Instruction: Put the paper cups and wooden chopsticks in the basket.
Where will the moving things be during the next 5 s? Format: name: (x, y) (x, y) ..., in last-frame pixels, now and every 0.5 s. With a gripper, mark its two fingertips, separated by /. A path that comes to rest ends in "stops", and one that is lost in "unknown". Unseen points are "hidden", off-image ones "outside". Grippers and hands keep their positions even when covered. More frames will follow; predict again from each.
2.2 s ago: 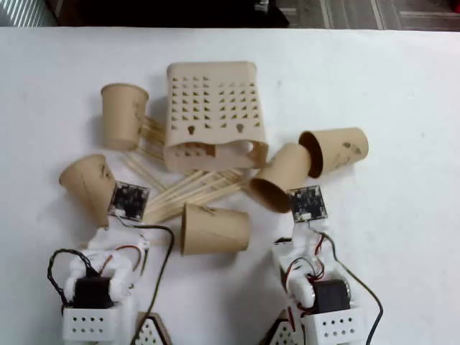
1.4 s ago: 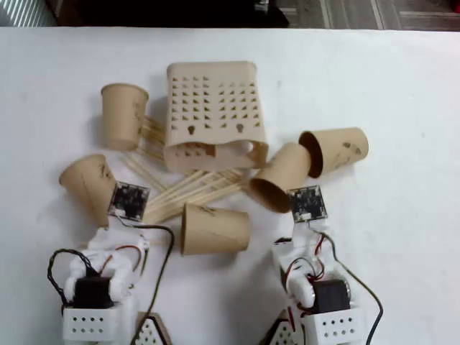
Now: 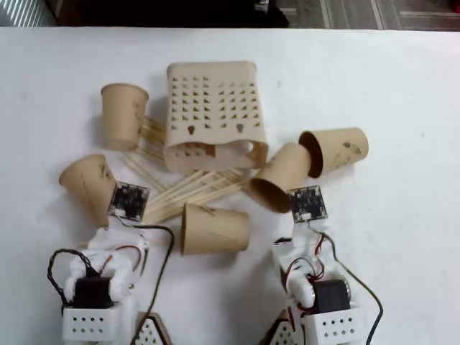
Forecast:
beige plastic basket: (214, 116) (214, 116) (214, 116) (214, 116) (214, 116) (214, 116) (206, 107) (221, 101) (237, 89) (240, 86) (239, 85)
brown paper cup: (124, 116) (124, 116) (124, 116) (124, 116) (124, 116) (124, 116) (106, 118) (69, 127) (61, 129) stops
right gripper: (293, 237)/(302, 235) (293, 237)/(302, 235) (303, 192)/(312, 191) (280, 176)/(292, 164) (243, 167)/(256, 141) (236, 155)/(249, 137) (234, 144)/(240, 132) (247, 122)/(255, 113) (259, 88)/(268, 79) (251, 85)/(259, 75) (237, 90)/(244, 79)

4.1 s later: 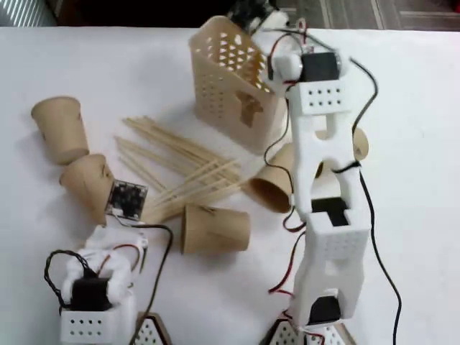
brown paper cup: (333, 151) (333, 151) (333, 151) (333, 151) (333, 151) (333, 151) (333, 151) (333, 151) (333, 151) (337, 152) (342, 143)
right gripper: (262, 80)/(270, 72) (248, 86)/(256, 76) (235, 91)/(242, 80) (221, 96)/(227, 83) (218, 102)/(223, 88) (224, 99)/(231, 79) (249, 113)/(263, 92) (289, 138)/(310, 118) (313, 164)/(335, 139) (321, 160)/(335, 145) (332, 148)/(341, 138)

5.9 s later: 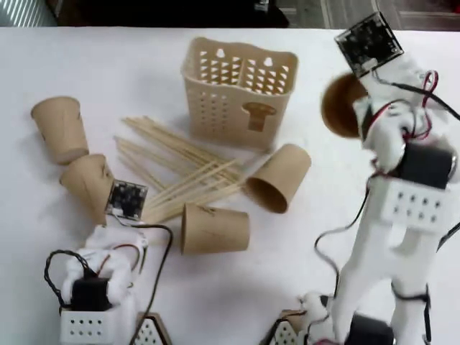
brown paper cup: (277, 178) (277, 178) (277, 178) (277, 178) (277, 178) (277, 178) (277, 178) (283, 179) (294, 178) (294, 148) (288, 102)
brown paper cup: (356, 103) (291, 72) (257, 67) (259, 76) (264, 82) stops
left gripper: (119, 234)/(128, 236) (119, 234)/(128, 236) (119, 234)/(128, 236) (119, 234)/(128, 236) (119, 234)/(128, 236) (119, 234)/(128, 236) (119, 234)/(128, 236) (119, 234)/(128, 236) (111, 216)/(128, 218) (96, 208)/(118, 209) (80, 214)/(101, 213)
right gripper: (357, 109)/(364, 101) (304, 74)/(313, 66) (275, 59)/(282, 51) (273, 60)/(282, 51) (273, 79)/(286, 68) (264, 159)/(285, 142) (263, 199)/(284, 177) (280, 190)/(293, 178) (297, 184)/(305, 176) (302, 151)/(311, 142) (305, 97)/(313, 87)

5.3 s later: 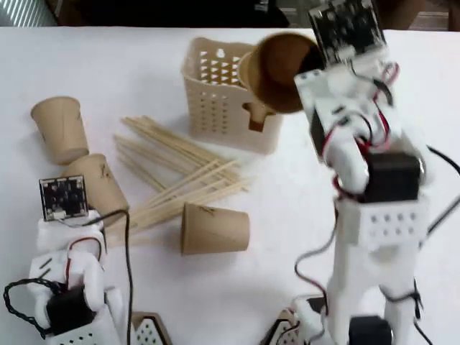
brown paper cup: (284, 75) (266, 66) (262, 68) (263, 76) stops
left gripper: (70, 218)/(91, 216) (70, 218)/(91, 216) (70, 218)/(91, 216) (70, 218)/(91, 216) (70, 218)/(91, 216) (46, 199)/(84, 202) (38, 174)/(82, 185) (53, 164)/(93, 183) (74, 157)/(110, 179) (82, 157)/(111, 170) (82, 159)/(100, 166)
right gripper: (306, 65)/(315, 53) (287, 57)/(296, 51) (282, 57)/(292, 51) (290, 51)/(304, 41) (284, 65)/(301, 57) (287, 143)/(300, 132) (294, 189)/(305, 177) (296, 198)/(306, 187) (295, 201)/(305, 190) stops

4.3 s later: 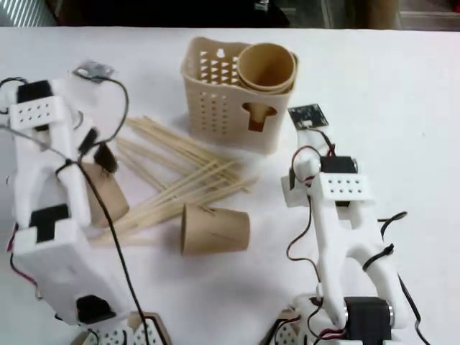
brown paper cup: (96, 190) (94, 192) (78, 183) (88, 150) (159, 98) (215, 74) (243, 72) (265, 70) stops
left gripper: (80, 154)/(114, 171) (85, 161)/(106, 170) (79, 155)/(91, 161) (101, 136)/(110, 141) (175, 84)/(185, 88) (229, 58)/(242, 62) (253, 60)/(271, 66) (249, 73)/(271, 80) (134, 130)/(157, 139) (59, 179)/(84, 181) (61, 209)/(82, 206)
right gripper: (295, 201)/(305, 190) (295, 201)/(305, 190) (295, 203)/(305, 191) (295, 203)/(305, 192) (294, 205)/(304, 194) (293, 206)/(303, 195) (293, 206)/(303, 195) (294, 205)/(304, 193) (285, 197)/(296, 185) (234, 197)/(244, 183) (182, 229)/(193, 213)

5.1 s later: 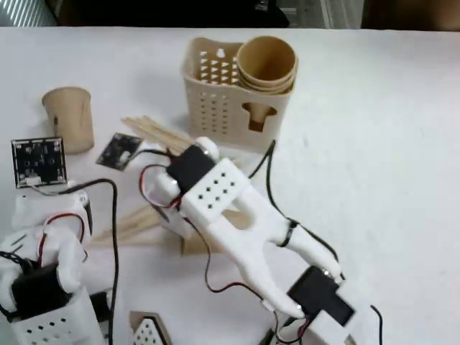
brown paper cup: (215, 229) (215, 229) (212, 230) (225, 142) (238, 54) (248, 46) (257, 58) (265, 72) stops
left gripper: (61, 211)/(83, 208) (61, 213)/(83, 210) (61, 213)/(83, 210) (61, 213)/(83, 210) (61, 213)/(83, 210) (61, 213)/(83, 210) (61, 213)/(83, 210) (61, 213)/(83, 210) (47, 200)/(74, 187) (35, 158)/(76, 153) (40, 147)/(95, 142)
right gripper: (175, 233)/(187, 216) (177, 239)/(190, 218) (197, 208)/(204, 200) (227, 124)/(235, 115) (257, 40)/(266, 30) (264, 32)/(276, 22) (264, 43)/(282, 33) (263, 63)/(282, 53) (252, 53)/(273, 45) (232, 146)/(248, 132) (233, 206)/(244, 192)

